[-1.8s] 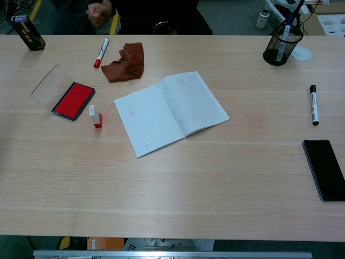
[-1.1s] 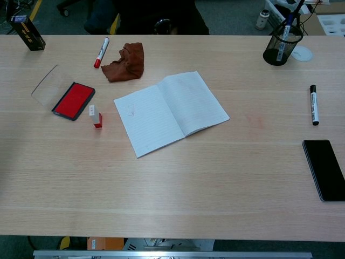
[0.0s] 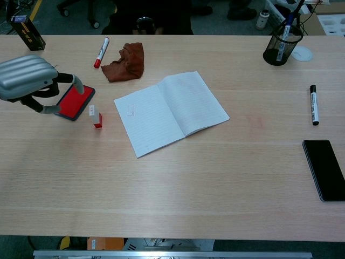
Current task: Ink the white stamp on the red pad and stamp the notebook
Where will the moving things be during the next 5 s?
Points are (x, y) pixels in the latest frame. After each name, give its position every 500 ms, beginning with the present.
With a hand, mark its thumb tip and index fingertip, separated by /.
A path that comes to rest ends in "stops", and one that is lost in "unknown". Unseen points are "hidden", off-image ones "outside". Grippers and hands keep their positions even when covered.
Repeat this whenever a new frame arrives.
robot hand: (59, 108)/(82, 92) (75, 113)/(95, 101) (79, 115)/(97, 106) (77, 119)/(95, 110) (79, 121)/(95, 112) (85, 121)/(98, 113) (89, 121)/(100, 115) (91, 121)/(100, 116) (91, 119)/(99, 116) stops

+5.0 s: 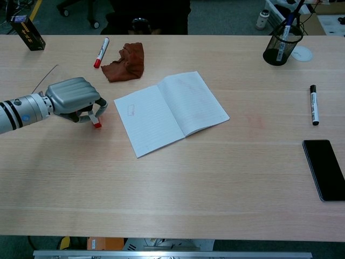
white stamp with red base: (95, 118) (94, 117) (87, 104) (74, 96) (71, 95) (70, 95) (71, 94) (79, 90) (104, 93) (127, 106) (140, 120)
robot hand: (91, 118)/(96, 116) (89, 116)/(95, 115) (82, 104)/(88, 102) (70, 95)/(76, 94) (66, 95)/(73, 93) (66, 95)/(73, 93) (67, 94)/(73, 93) (74, 89)/(80, 87) (99, 92)/(106, 90) (122, 105)/(129, 104) (135, 119)/(142, 118)

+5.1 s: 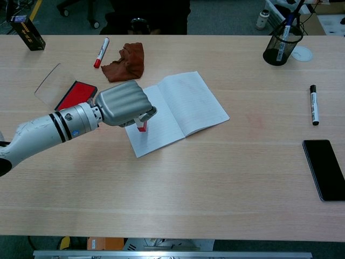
white stamp with red base: (140, 121) (140, 125) (141, 124) (141, 124) (134, 112) (127, 111) (130, 115) (129, 117) (130, 116) (128, 111) (126, 97)
robot hand: (135, 120)/(142, 120) (136, 124)/(142, 125) (137, 125)/(143, 125) (137, 124)/(143, 125) (129, 111)/(136, 111) (122, 110)/(129, 108) (126, 114)/(133, 113) (125, 116)/(132, 116) (126, 115)/(133, 115) (124, 110)/(131, 108) (122, 95)/(129, 94)

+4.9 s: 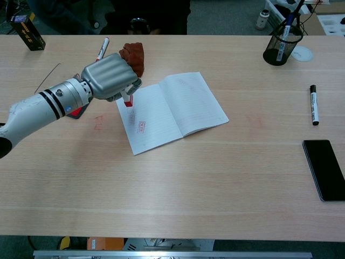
white stamp with red base: (127, 97) (125, 98) (125, 100) (126, 100) (122, 96) (110, 98) (98, 114) (91, 122) (88, 126) stops
robot hand: (122, 95)/(129, 93) (121, 97)/(128, 96) (120, 99)/(127, 97) (121, 99)/(128, 98) (117, 95)/(124, 94) (106, 97)/(113, 95) (94, 113)/(100, 112) (86, 122)/(93, 121) (83, 126)/(90, 124) (80, 125)/(96, 117) (59, 103)/(77, 85)

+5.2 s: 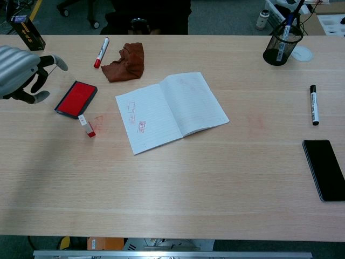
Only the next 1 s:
robot's left hand: (48, 90) outside outside

